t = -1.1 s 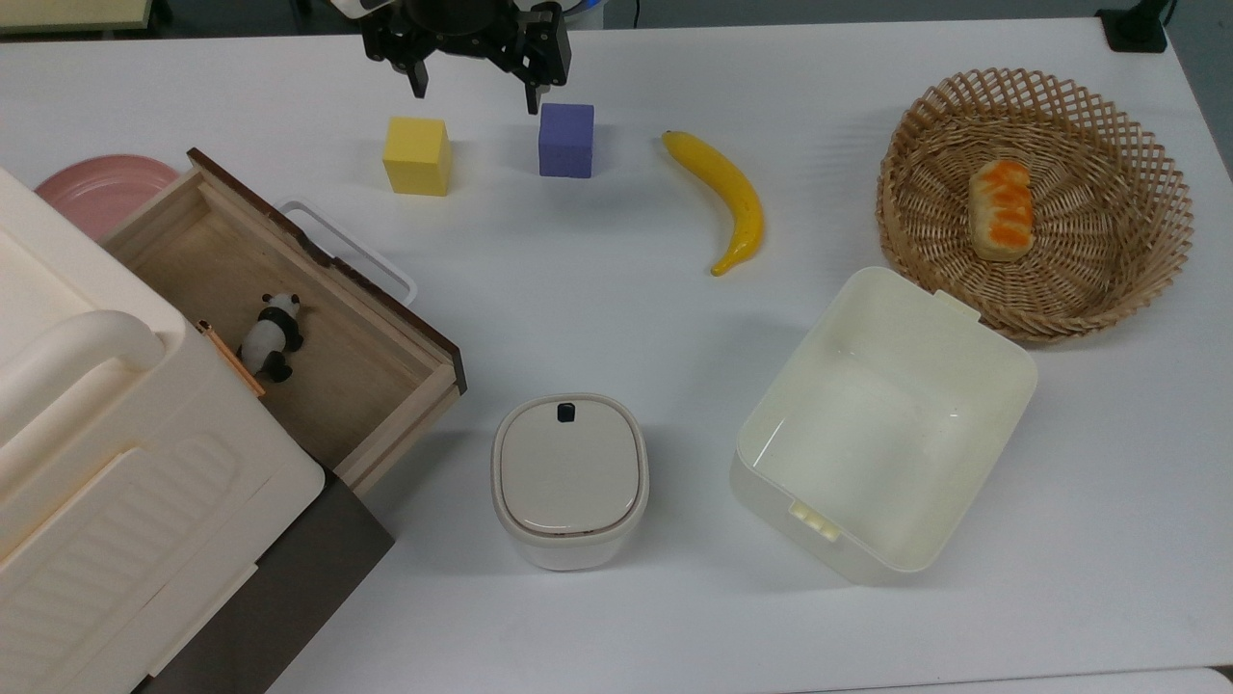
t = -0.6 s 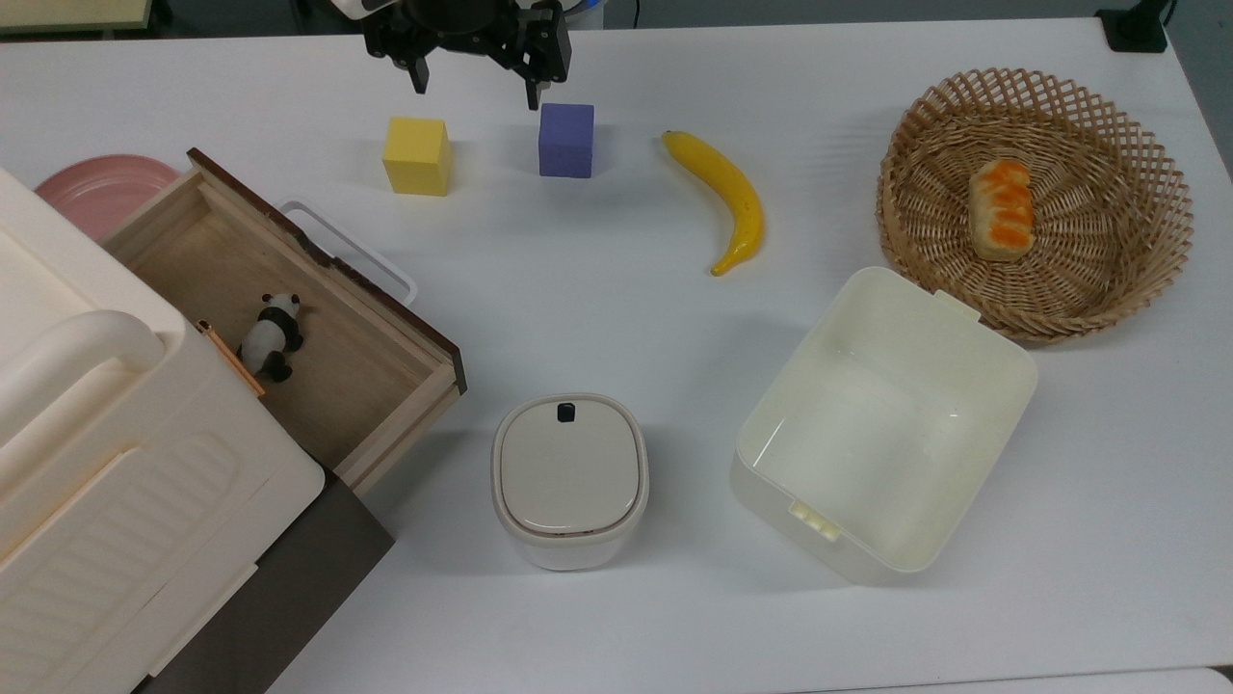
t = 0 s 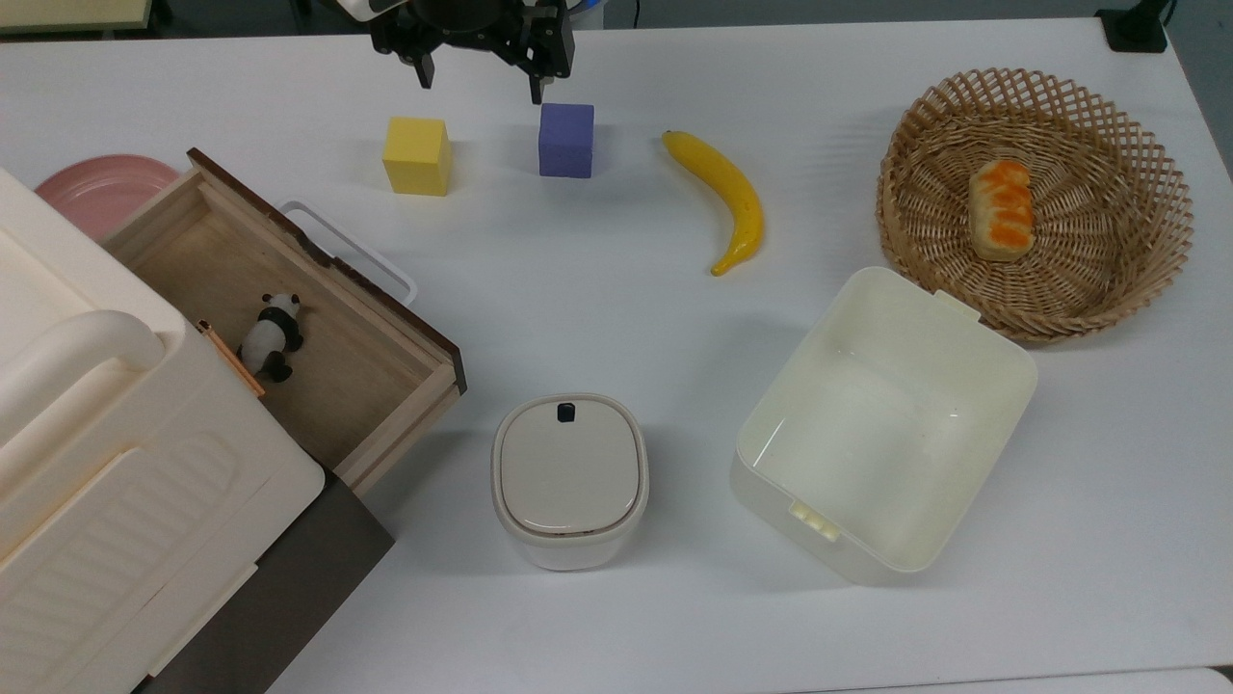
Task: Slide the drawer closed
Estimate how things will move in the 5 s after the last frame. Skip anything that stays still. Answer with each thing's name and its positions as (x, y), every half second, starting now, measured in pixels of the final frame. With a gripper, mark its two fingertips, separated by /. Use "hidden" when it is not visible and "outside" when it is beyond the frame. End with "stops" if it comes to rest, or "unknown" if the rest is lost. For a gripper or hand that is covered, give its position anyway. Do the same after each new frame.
wooden drawer with white handle: (254, 335) (254, 335) (254, 335) (247, 341) (195, 385) (163, 416) (150, 430) (132, 446) stops
gripper: (435, 82)/(535, 96) (483, 91)/(522, 103) (472, 162)/(497, 177) (380, 245)/(397, 258) (312, 284)/(327, 299) (246, 315)/(261, 330) (220, 349)/(235, 363) (207, 359)/(222, 373) (219, 322)/(238, 339) (348, 155)/(412, 178) (355, 51)/(462, 66)

